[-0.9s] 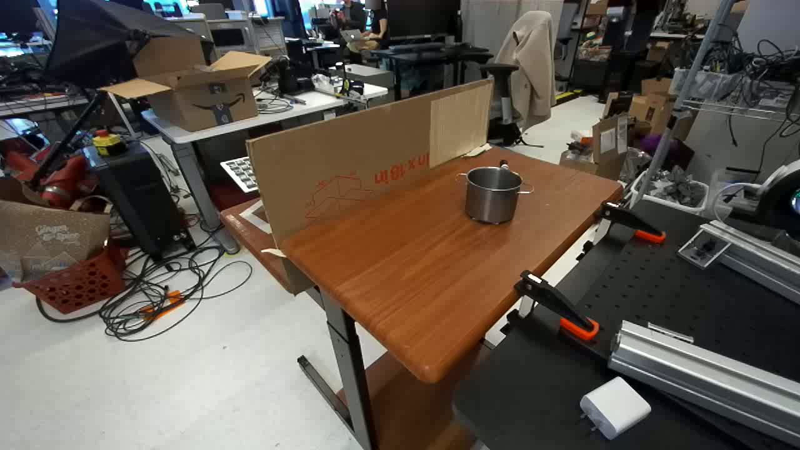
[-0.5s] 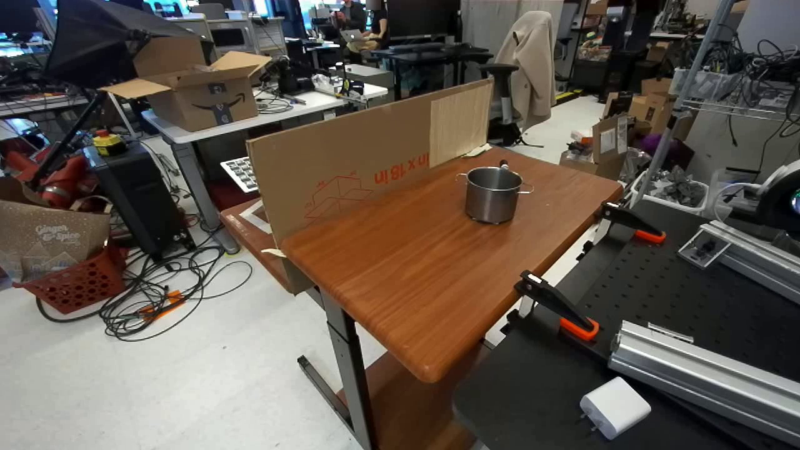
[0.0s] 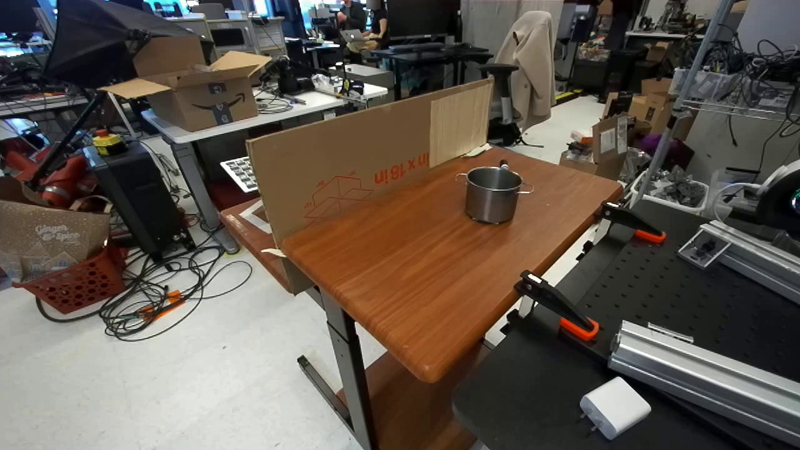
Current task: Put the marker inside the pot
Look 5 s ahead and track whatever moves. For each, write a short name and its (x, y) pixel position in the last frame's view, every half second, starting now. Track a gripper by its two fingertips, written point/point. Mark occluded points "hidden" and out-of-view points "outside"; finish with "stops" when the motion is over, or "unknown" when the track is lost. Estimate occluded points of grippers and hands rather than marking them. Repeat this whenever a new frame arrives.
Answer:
black and white marker: (505, 170) (505, 170) (505, 170) (505, 170) (505, 170) (505, 169) (506, 160) (507, 147) (506, 135) (502, 150) (499, 163)
gripper: (611, 49)/(582, 43) (555, 84)/(516, 78) (546, 114)/(505, 111) (539, 145)/(499, 142) (532, 162)/(493, 161) (522, 170)/(496, 170) (509, 163)/(501, 163) (510, 133)/(501, 132) (505, 119)/(496, 118) (494, 133)/(485, 133) (493, 144)/(484, 144)

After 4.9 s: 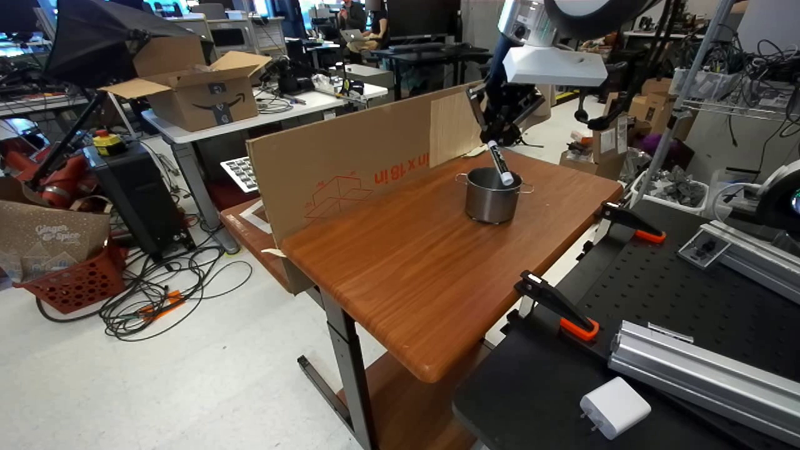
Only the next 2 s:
black and white marker: (499, 161) (499, 170) (492, 175) stops
gripper: (493, 140)/(484, 140) (492, 152)/(483, 153) (496, 154)/(475, 156) (506, 143)/(464, 145) (509, 128)/(466, 129)

